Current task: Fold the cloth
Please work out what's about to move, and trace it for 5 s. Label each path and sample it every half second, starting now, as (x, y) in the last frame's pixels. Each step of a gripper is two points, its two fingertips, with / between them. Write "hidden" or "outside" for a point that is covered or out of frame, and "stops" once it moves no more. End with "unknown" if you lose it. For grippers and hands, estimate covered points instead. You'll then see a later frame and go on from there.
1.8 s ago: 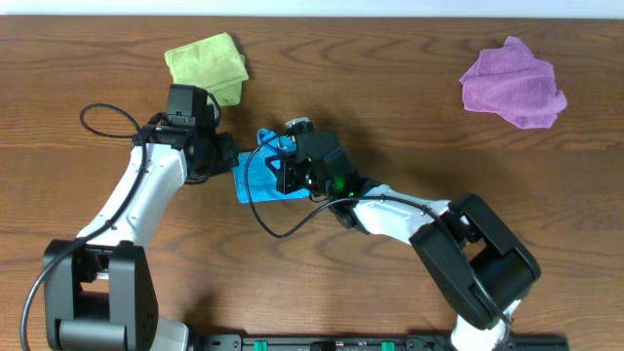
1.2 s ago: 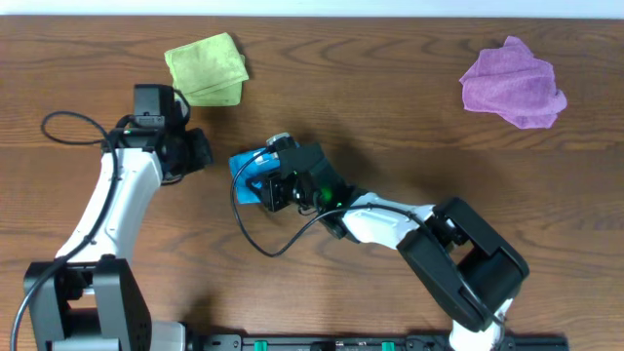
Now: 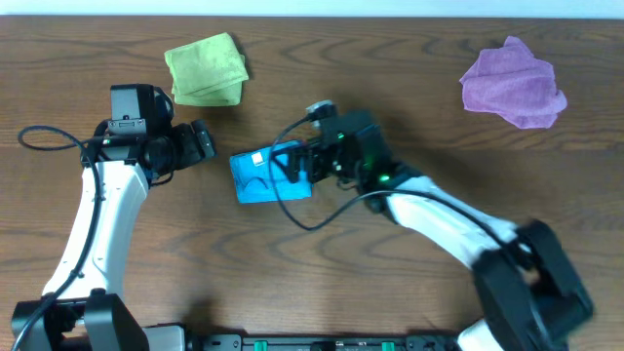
blue cloth: (271, 173) (271, 173) (271, 173) (271, 173) (271, 173) (271, 173) (272, 105) (252, 44) (231, 34) (218, 47) (211, 54)
robot's left gripper: (173, 157)/(214, 141) (195, 167)/(231, 149) (221, 204)/(250, 182) (234, 211)/(257, 187) (247, 202)/(271, 177) (258, 188)/(261, 185) (268, 116)/(269, 115) (232, 23)/(232, 23) (212, 30)/(212, 29) (206, 54)/(206, 53) (185, 66)/(193, 60)
robot's right gripper: (276, 154)/(310, 143) (360, 178)/(401, 164) (387, 239)/(426, 226) (389, 242)/(428, 231) stops

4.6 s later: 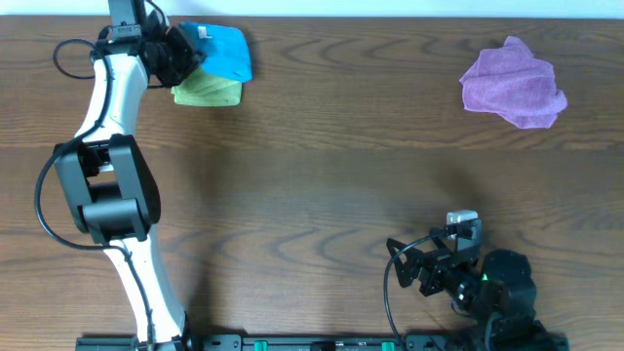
blue cloth: (216, 51) (210, 55) (207, 57) stops
robot's left gripper: (201, 59)/(202, 59) (181, 68)/(194, 59) (169, 80)/(196, 62) (152, 53)/(163, 45) (170, 25)/(171, 25) (207, 46)/(207, 46) (211, 61)/(212, 61) (192, 64)/(227, 49) (161, 47)/(206, 36) (135, 44)/(188, 32) (130, 118)/(185, 109)

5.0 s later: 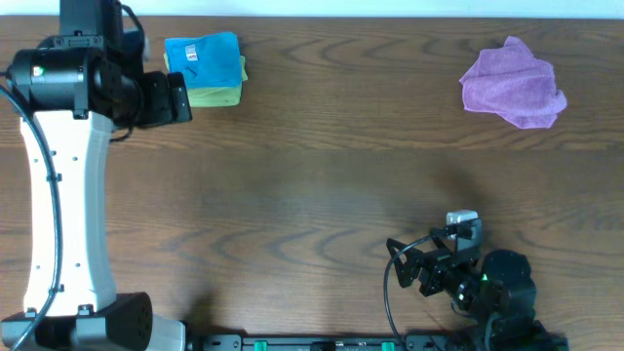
robot's left gripper: (130, 118)/(185, 109) (137, 159)/(192, 152) (156, 211)/(205, 207) (166, 233)/(212, 230) (163, 228)/(211, 228) stops
robot's right gripper: (389, 242)/(428, 231) (389, 242)/(428, 231) (389, 242)/(428, 232) (389, 242)/(428, 232) (389, 242)/(428, 232) (389, 242)/(428, 232) (389, 242)/(428, 232) (411, 231)/(458, 225) (431, 231)/(481, 228) (432, 236)/(482, 233) (433, 236)/(483, 233)

